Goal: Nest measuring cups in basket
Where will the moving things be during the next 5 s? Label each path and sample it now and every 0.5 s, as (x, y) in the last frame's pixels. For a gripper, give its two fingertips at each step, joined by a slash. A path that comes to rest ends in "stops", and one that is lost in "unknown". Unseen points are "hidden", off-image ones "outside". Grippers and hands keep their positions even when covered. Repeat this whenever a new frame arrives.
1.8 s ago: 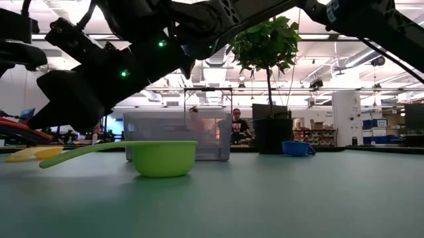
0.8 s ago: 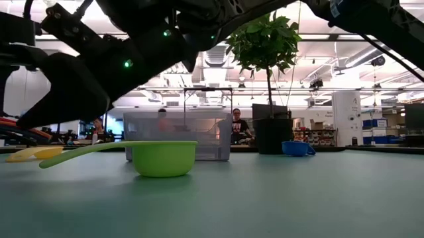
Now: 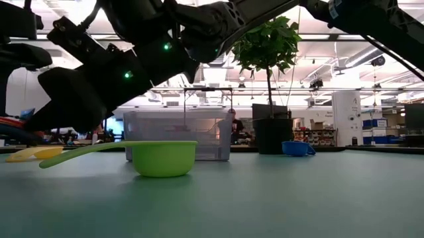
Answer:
teal measuring cup: hidden hidden hidden hidden hidden hidden hidden hidden hidden (416, 113) (291, 60)
robot's left gripper: outside (6, 93)/(6, 93) outside outside outside outside outside outside outside outside outside
robot's right gripper: (28, 119)/(28, 119) (47, 95)/(47, 95) (113, 80)/(113, 80) (172, 101)/(172, 101) (235, 99)/(235, 99) (334, 70)/(334, 70) outside outside outside outside (277, 66)/(277, 66)

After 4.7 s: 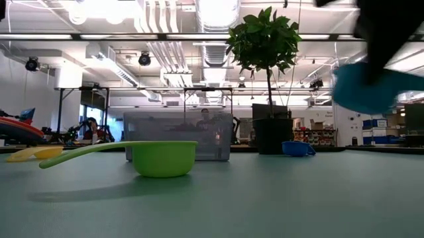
teal measuring cup: (372, 88) (237, 41) (207, 9) (208, 9) (208, 10) (209, 12) (210, 15) (207, 18) (197, 22) (187, 18) (158, 13)
robot's right gripper: (377, 82)/(377, 83) (231, 16)/(231, 16) outside outside outside outside outside outside outside outside outside

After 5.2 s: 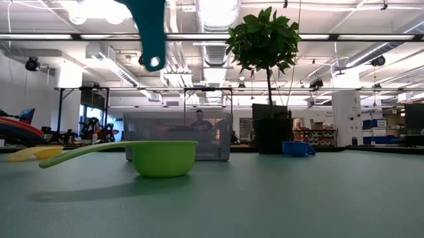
teal measuring cup: (144, 12) (91, 18) (38, 24) (17, 45) (9, 73) (8, 86) (11, 95) hidden hidden hidden hidden

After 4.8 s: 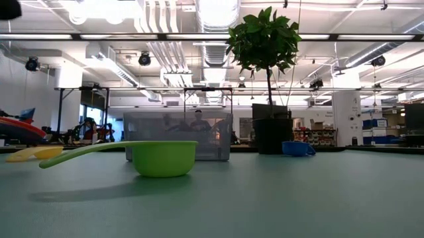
teal measuring cup: hidden hidden (3, 114) (4, 115) (8, 117) (11, 119) (12, 119) stops
robot's left gripper: outside outside outside outside outside outside outside outside outside outside (49, 12)/(43, 11)

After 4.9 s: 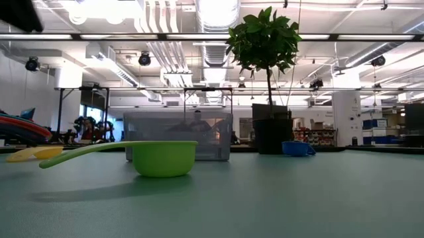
green measuring cup: (151, 157) (151, 157) (151, 157) (151, 157) (151, 157) (151, 157) (151, 157) (151, 157) (153, 150) (161, 133) (176, 99)
robot's left gripper: (38, 33)/(32, 32) outside outside outside outside (112, 35)/(98, 33) (120, 64)/(102, 64) (121, 66)/(104, 68) (123, 66)/(106, 68) (123, 66)/(106, 68) (129, 11)/(117, 7)
robot's right gripper: outside outside (235, 27)/(235, 28) (230, 25)/(228, 34) (217, 24)/(216, 38) (184, 56)/(188, 68) (164, 112)/(170, 116) (158, 138)/(164, 139) (163, 154)/(165, 153) (165, 140)/(165, 140) (208, 104)/(208, 104)

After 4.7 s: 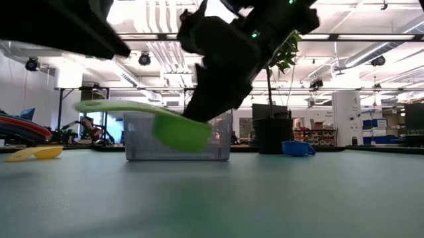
green measuring cup: (166, 125) (183, 82) (200, 38) (207, 5) (188, 0) (189, 1) (183, 5) (173, 4) (164, 3) hidden hidden
robot's left gripper: (128, 54)/(114, 55) outside outside outside outside outside outside outside outside outside outside
robot's right gripper: (175, 127)/(175, 127) (219, 78)/(219, 78) (224, 27)/(224, 27) outside outside outside outside outside outside outside outside

